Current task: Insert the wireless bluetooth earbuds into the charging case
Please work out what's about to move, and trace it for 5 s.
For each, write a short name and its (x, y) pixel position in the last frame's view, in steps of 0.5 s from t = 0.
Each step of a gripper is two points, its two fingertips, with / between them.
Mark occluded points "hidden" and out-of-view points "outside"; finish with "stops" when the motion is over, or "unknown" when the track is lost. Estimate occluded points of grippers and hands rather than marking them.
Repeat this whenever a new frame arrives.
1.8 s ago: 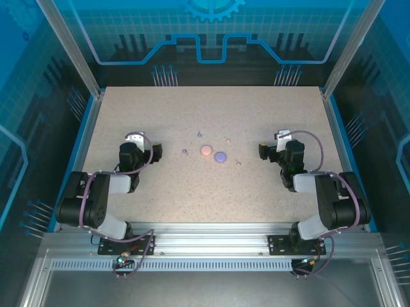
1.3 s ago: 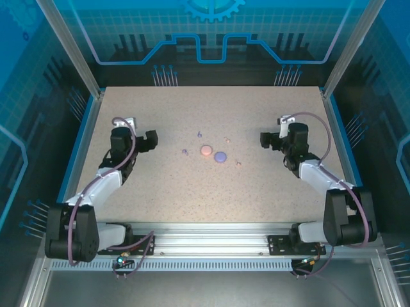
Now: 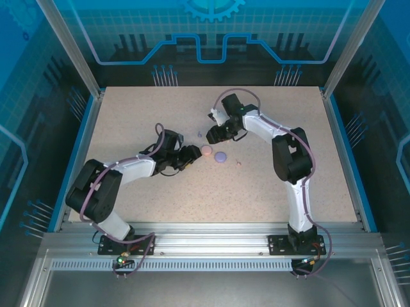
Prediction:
pink charging case: (206, 150) (206, 150) (206, 150) (206, 150) (206, 150) (206, 150) (206, 150) (205, 151) (203, 136) (205, 128) (213, 135)
robot's left gripper: (192, 161)/(200, 155) (198, 158)/(205, 152) (201, 155)/(206, 151) (199, 155)/(204, 150) (198, 154)/(204, 148) (200, 156)/(206, 150) (201, 156)/(206, 150) (204, 153)/(206, 151) (200, 138)/(203, 137) (204, 129)/(207, 130) (211, 134)/(213, 137)
robot's right gripper: (208, 142)/(215, 140) (207, 146)/(213, 145) (206, 148)/(211, 147) (208, 150)/(212, 149) (209, 147)/(213, 147) (208, 146)/(211, 146) (208, 148)/(210, 148) (208, 148)/(211, 149) (219, 128)/(224, 128) (227, 131)/(231, 126) (224, 136)/(225, 130)

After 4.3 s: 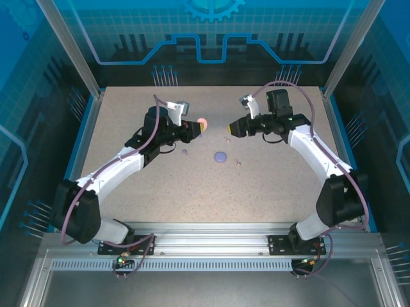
pink charging case: (201, 124) (211, 133) (215, 138) (214, 138) (214, 139) (215, 135) stops
robot's left gripper: (199, 126)/(202, 126) (209, 133)/(210, 135) (213, 137)/(214, 139) (214, 139)/(215, 141) (213, 136)/(215, 141) (214, 131)/(217, 136) (215, 130)/(216, 133) (216, 135)/(216, 137) stops
robot's right gripper: (228, 128)/(234, 124) (227, 137)/(229, 131) (220, 139)/(220, 134) (218, 141)/(218, 138) (218, 140)/(218, 137) (220, 134)/(220, 132) (220, 133)/(220, 129) (219, 138)/(219, 133) (219, 135)/(218, 133) stops

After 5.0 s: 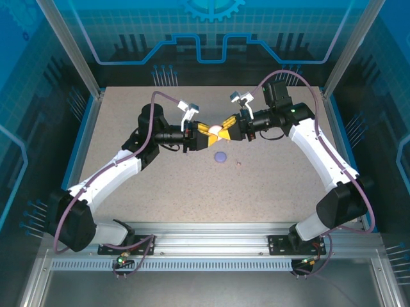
robot's left gripper: (216, 133)/(217, 138) (216, 135)/(216, 139) (216, 137)/(216, 140) (217, 138)/(217, 141) (220, 141)/(220, 144) (220, 141)/(220, 145) (219, 141)/(219, 145) (218, 143)/(219, 146) (218, 143)/(218, 147) (216, 141)/(217, 145) (210, 140)/(211, 143)
robot's right gripper: (220, 134)/(220, 132) (220, 135)/(219, 133) (218, 136)/(218, 134) (218, 139)/(219, 132) (220, 143)/(221, 134) (219, 142)/(221, 133) (219, 142)/(221, 133) (219, 139)/(222, 131) (220, 134)/(225, 125) (237, 134)/(246, 127) (244, 157)/(254, 156)

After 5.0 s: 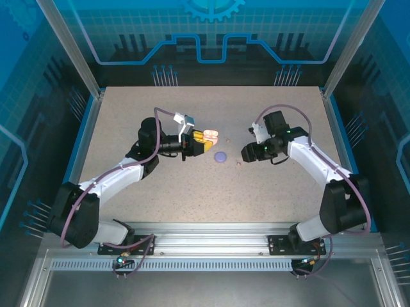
robot's right gripper: (244, 157)/(254, 155) (238, 169)/(243, 168) (234, 167)/(238, 167) (238, 162)/(241, 162) (238, 157)/(242, 157) (236, 155)/(242, 154) (235, 155)/(242, 154) (237, 156)/(242, 155) (238, 156)/(241, 155) (240, 157)/(243, 156) (240, 152)/(243, 151)

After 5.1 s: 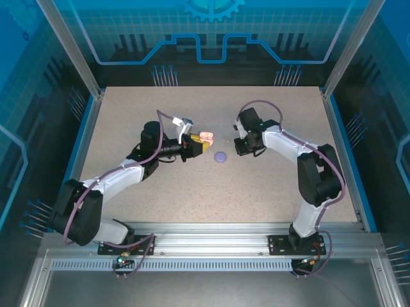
pink charging case: (206, 139) (206, 139) (206, 139) (206, 139) (206, 141) (206, 145) (210, 146) stops
robot's left gripper: (206, 142)/(208, 144) (206, 142)/(208, 144) (206, 142)/(208, 144) (206, 142)/(208, 144) (206, 143)/(207, 145) (206, 148)/(208, 149) (211, 151)/(212, 153) stops
robot's right gripper: (240, 151)/(243, 150) (241, 155)/(243, 154) (241, 159)/(245, 157) (241, 161)/(247, 159) (242, 160)/(245, 159) (242, 150)/(245, 149) (234, 141)/(236, 140) (223, 139)/(225, 137) (218, 142)/(220, 140) (220, 142)/(222, 140) (221, 143)/(224, 140)

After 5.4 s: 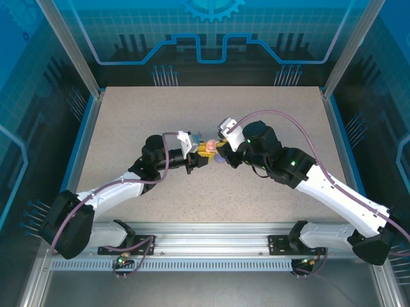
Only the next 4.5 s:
robot's right gripper: (219, 145)/(221, 142) (217, 145)/(220, 143) (217, 146)/(219, 143) (216, 146)/(219, 143) (216, 146)/(219, 143) (215, 147)/(218, 145) (212, 152)/(220, 144) (216, 145)/(228, 135) (213, 150)/(226, 141) (217, 149)/(229, 141)

